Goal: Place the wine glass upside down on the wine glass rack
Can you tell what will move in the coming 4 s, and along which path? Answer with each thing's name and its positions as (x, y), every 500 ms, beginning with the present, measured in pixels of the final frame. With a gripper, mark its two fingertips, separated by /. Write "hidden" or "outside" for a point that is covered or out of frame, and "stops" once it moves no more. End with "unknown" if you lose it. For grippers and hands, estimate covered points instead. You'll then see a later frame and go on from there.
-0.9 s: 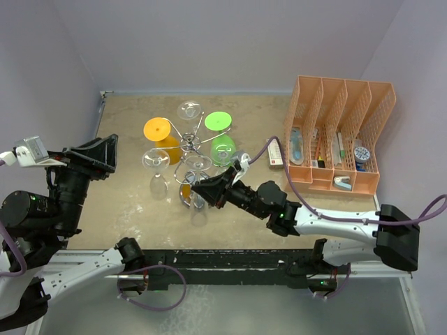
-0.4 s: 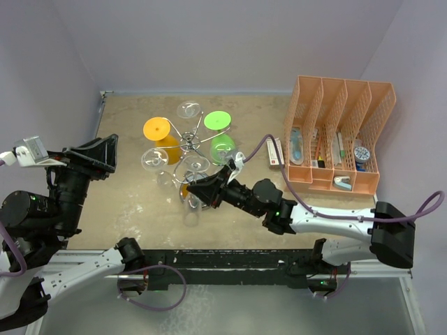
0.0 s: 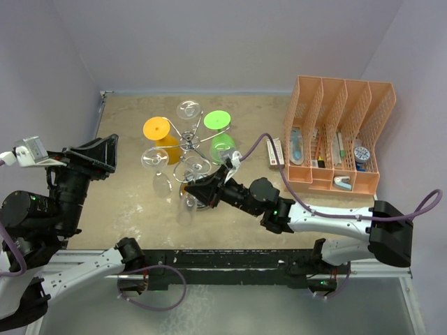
robot's left gripper: (102, 137)/(115, 134) (102, 137)/(116, 134) (102, 137)/(116, 134) (102, 137)/(116, 134) (102, 137)/(116, 134) (102, 137)/(116, 134) (105, 138)/(120, 134) (112, 141)/(128, 139) (97, 153)/(114, 150)
robot's right gripper: (186, 185)/(188, 183) (186, 180)/(188, 178) (185, 184)/(187, 182) (182, 191)/(183, 188) (186, 189)/(188, 186) (188, 186)/(190, 183) (187, 190)/(194, 181) (204, 194)/(213, 179) (261, 164)/(280, 155)

